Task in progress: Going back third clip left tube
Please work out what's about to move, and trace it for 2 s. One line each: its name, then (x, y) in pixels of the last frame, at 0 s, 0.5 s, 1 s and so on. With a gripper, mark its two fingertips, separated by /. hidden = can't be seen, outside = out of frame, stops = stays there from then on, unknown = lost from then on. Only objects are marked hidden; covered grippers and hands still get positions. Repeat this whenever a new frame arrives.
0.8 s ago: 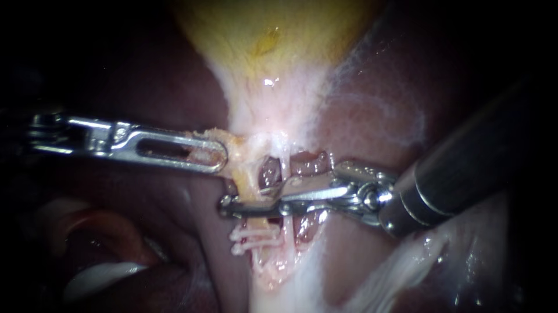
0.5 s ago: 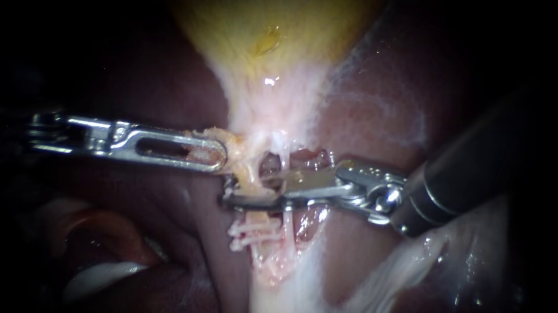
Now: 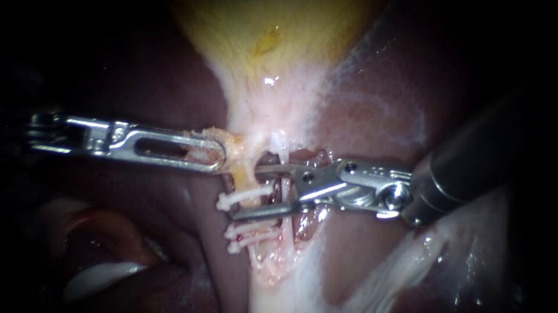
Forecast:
white surgical clip: (244, 197) (242, 197) (248, 197) (254, 197) (258, 197)
yellowish tissue tube: (248, 198) (248, 198) (253, 198) (258, 198) (261, 198)
left gripper: (225, 156)/(226, 150) (223, 157)/(224, 150) (232, 156)/(232, 149) (241, 154)/(241, 148) (246, 153)/(246, 147)
right gripper: (232, 217)/(243, 171) (265, 211)/(271, 163) (295, 209)/(297, 159) (325, 207)/(323, 155) (344, 206)/(339, 152)

